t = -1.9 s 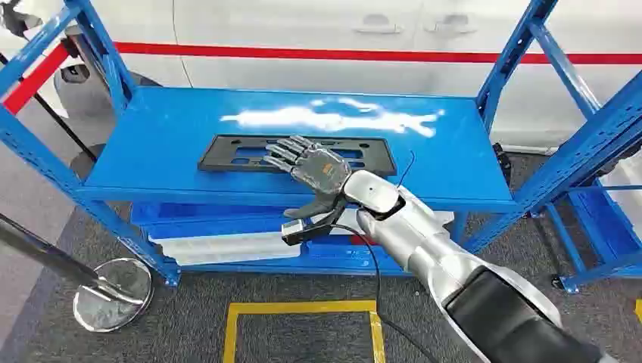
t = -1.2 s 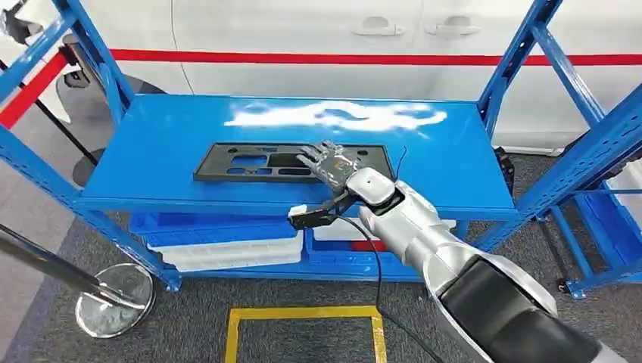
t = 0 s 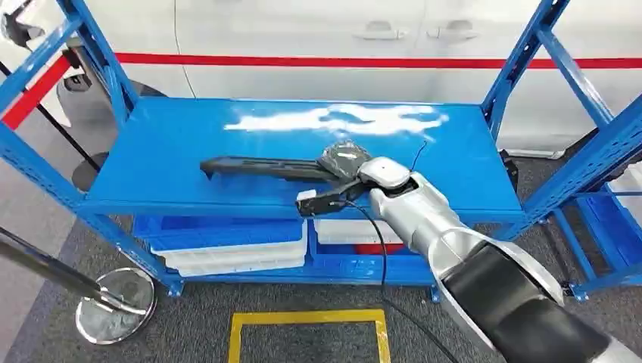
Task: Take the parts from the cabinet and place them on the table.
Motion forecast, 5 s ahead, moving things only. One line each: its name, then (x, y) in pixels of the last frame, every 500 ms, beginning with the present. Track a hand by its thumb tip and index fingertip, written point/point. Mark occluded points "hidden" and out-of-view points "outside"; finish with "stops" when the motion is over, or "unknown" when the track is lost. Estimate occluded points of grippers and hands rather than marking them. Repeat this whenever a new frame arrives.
black plastic license plate bracket: (297, 168) (261, 61) (324, 60) (355, 173) (357, 170) (374, 158) (383, 151) (367, 140) (286, 119) (199, 106) (139, 105)
right robot hand: (323, 178)/(319, 163) (295, 98)/(302, 75) (342, 121)/(355, 93) (354, 244)/(375, 214) (354, 244)/(377, 213) (366, 236)/(390, 207) (370, 232)/(395, 203) (358, 226)/(381, 197) (300, 214)/(316, 183) (242, 209)/(252, 173) (203, 213)/(211, 171)

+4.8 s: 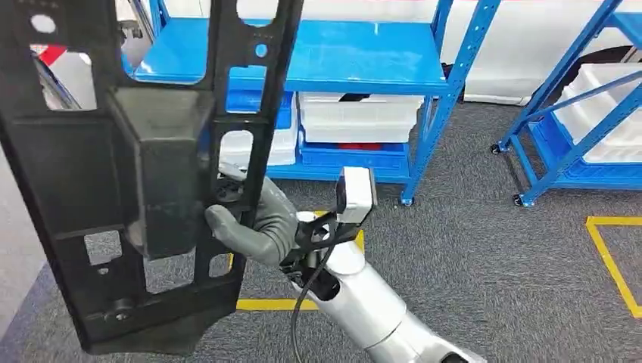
black plastic license plate bracket: (150, 103) (125, 106) (101, 108) (83, 112) (82, 118) (198, 134) (356, 157) (385, 159) (396, 163) (406, 166) (417, 174)
right robot hand: (211, 212)/(219, 170) (194, 214)/(202, 172) (178, 218)/(185, 173) (167, 224)/(173, 177) (165, 229)/(171, 182) (241, 227)/(252, 191) (353, 231)/(371, 205) (376, 233)/(397, 209) (381, 237)/(402, 215) (387, 242)/(408, 221) (393, 250)/(414, 230)

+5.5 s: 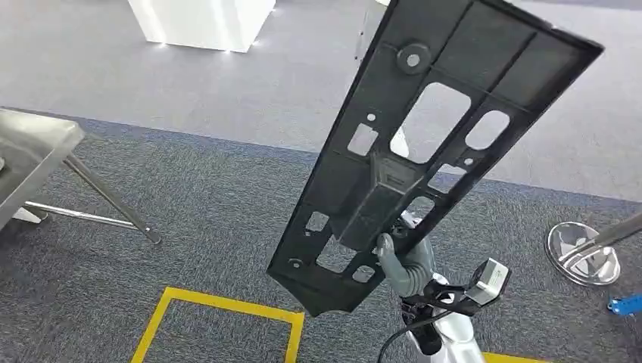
black plastic license plate bracket: (401, 161) (392, 160) (395, 168) (405, 181) (413, 181) (417, 179) (414, 175) (405, 173) (395, 170) (381, 136) (364, 80)
right robot hand: (383, 237)/(404, 215) (377, 236)/(398, 214) (380, 243)/(401, 222) (388, 256)/(409, 235) (392, 256)/(415, 235) (394, 255)/(417, 234) (393, 251)/(417, 229) (389, 248)/(412, 226) (384, 246)/(406, 222) (381, 212)/(401, 187) (378, 157)/(394, 130)

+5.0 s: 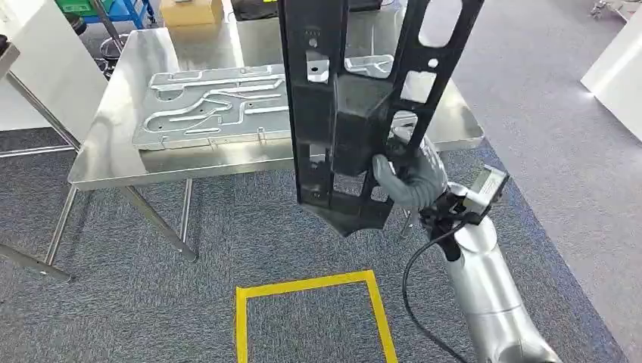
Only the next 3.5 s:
black plastic license plate bracket: (364, 80) (386, 12) (375, 8) (362, 19) (341, 86) (323, 145) (321, 159) (328, 153)
right robot hand: (378, 157)/(394, 130) (415, 51)/(428, 20) (406, 31)/(416, 10) (395, 28)/(401, 15) (375, 96)/(374, 80) (358, 156)/(349, 130) (348, 168)/(336, 121) (342, 160)/(333, 109)

